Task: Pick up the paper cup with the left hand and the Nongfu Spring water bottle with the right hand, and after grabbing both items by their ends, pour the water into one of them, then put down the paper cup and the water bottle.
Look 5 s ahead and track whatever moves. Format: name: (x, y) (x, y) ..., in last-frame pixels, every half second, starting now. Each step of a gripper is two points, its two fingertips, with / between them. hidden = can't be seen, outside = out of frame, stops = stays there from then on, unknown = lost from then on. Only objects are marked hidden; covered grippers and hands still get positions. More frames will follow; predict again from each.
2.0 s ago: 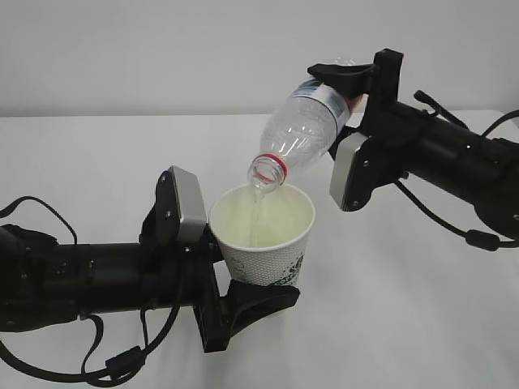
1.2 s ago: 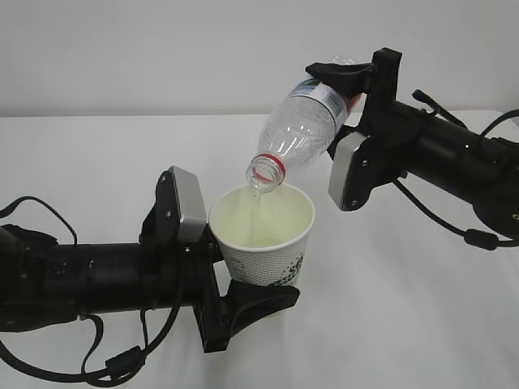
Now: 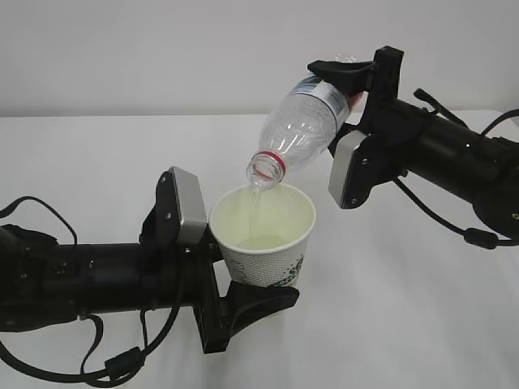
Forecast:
robot's right gripper: (312, 110)/(319, 69) (312, 110)/(320, 68) (313, 109)/(320, 68) (315, 102)/(322, 60) stops

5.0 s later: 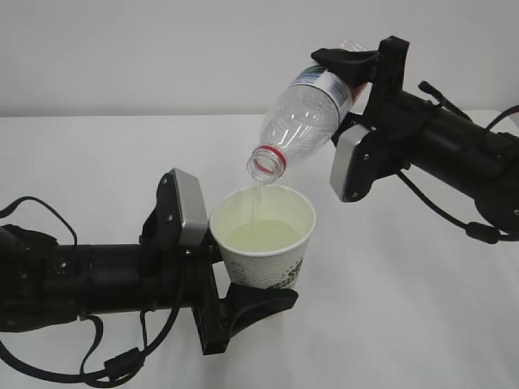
white paper cup: (263, 250) (263, 250) (261, 247) (261, 247) (261, 247) (260, 245) (260, 244) (260, 244) (260, 244) (260, 242) (259, 239)
clear plastic water bottle: (311, 109) (311, 109) (311, 110) (311, 110) (311, 110) (311, 109) (317, 98) (341, 76) (374, 53) (402, 45) (421, 53)
robot's left gripper: (272, 250)/(289, 293) (272, 250)/(289, 293) (270, 248)/(289, 290) (270, 248)/(289, 289) (270, 247)/(288, 289) (269, 243)/(287, 285) (269, 243)/(287, 285) (269, 243)/(287, 285) (269, 243)/(287, 285) (268, 243)/(287, 284) (266, 239)/(286, 280)
robot's right gripper: (315, 99)/(323, 57) (315, 99)/(323, 57) (316, 99)/(322, 57) (316, 99)/(323, 57) (316, 99)/(323, 57) (316, 99)/(323, 57) (314, 98)/(328, 54) (328, 85)/(352, 42) (349, 70)/(384, 34) (370, 60)/(411, 33) (392, 75)/(434, 57)

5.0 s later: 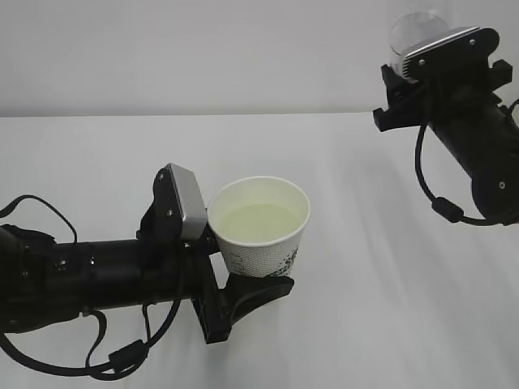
white paper cup: (259, 239) (255, 229) (244, 210) (228, 189) (208, 172) (166, 148) (117, 133) (76, 126) (56, 128) (58, 145) (57, 156)
clear plastic water bottle: (421, 53) (429, 67) (433, 80) (433, 83) (433, 83) (433, 83) (433, 83) (433, 83) (431, 83) (430, 87) (429, 89)
robot's left gripper: (266, 239)/(286, 280) (261, 231)/(282, 268) (253, 218)/(277, 250) (234, 197)/(263, 221) (212, 181)/(244, 200) (173, 161)/(208, 174) (121, 146)/(157, 155) (79, 140)/(117, 146) (58, 140)/(97, 143) (63, 156)/(100, 159) (60, 157)/(97, 160)
robot's right gripper: (392, 75)/(434, 57) (395, 95)/(436, 85) (397, 116)/(437, 111) (398, 116)/(438, 111) (398, 116)/(438, 111) (398, 116)/(438, 111) (398, 116)/(438, 111) (398, 116)/(438, 111) (396, 115)/(436, 109) (395, 119)/(434, 113) (395, 120)/(434, 114)

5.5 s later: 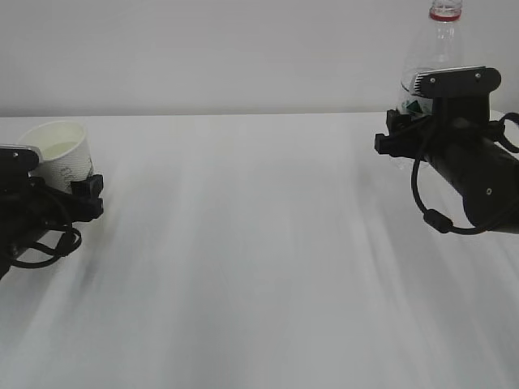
white paper cup: (56, 166) (54, 172) (53, 180) (52, 183) stops
clear plastic water bottle: (428, 92) (428, 92) (428, 92) (429, 90) (430, 89) (430, 88) (430, 86) (431, 85) (430, 87) (428, 90) (422, 108)
robot's left gripper: (59, 179)/(96, 180) (54, 181)/(91, 181) (55, 195)/(92, 195) (52, 196)/(90, 195) (48, 194)/(93, 193) (45, 191)/(91, 190) (44, 199)/(92, 198) (31, 212)/(80, 211) (19, 220)/(71, 221) (14, 174)/(69, 177) (2, 153)/(57, 154)
robot's right gripper: (395, 120)/(434, 114) (395, 120)/(434, 114) (395, 120)/(434, 114) (395, 116)/(435, 110) (396, 116)/(436, 110) (395, 115)/(435, 109) (397, 112)/(437, 106) (397, 111)/(437, 106) (397, 111)/(437, 106) (395, 116)/(434, 110) (390, 136)/(429, 130)

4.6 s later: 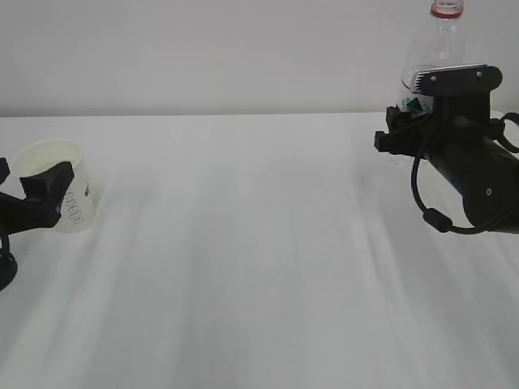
clear plastic water bottle: (428, 90) (421, 111) (418, 126) (417, 133) (416, 139) (417, 142) (418, 141) (418, 143) (422, 150) (423, 153) (422, 155)
robot's left gripper: (10, 167)/(66, 169) (3, 153)/(57, 154) (5, 152)/(59, 155) (7, 152)/(60, 155) (9, 152)/(61, 155) (9, 152)/(61, 155) (9, 152)/(60, 155) (9, 152)/(60, 155) (10, 152)/(60, 155) (11, 152)/(60, 155) (16, 152)/(64, 157)
robot's right gripper: (394, 117)/(434, 111) (390, 138)/(428, 132) (388, 151)/(425, 146) (387, 154)/(424, 150) (386, 158)/(423, 155) (385, 165)/(422, 162) (386, 157)/(426, 154) (385, 154)/(428, 150) (391, 163)/(435, 158) (391, 169)/(436, 162) (390, 173)/(434, 166)

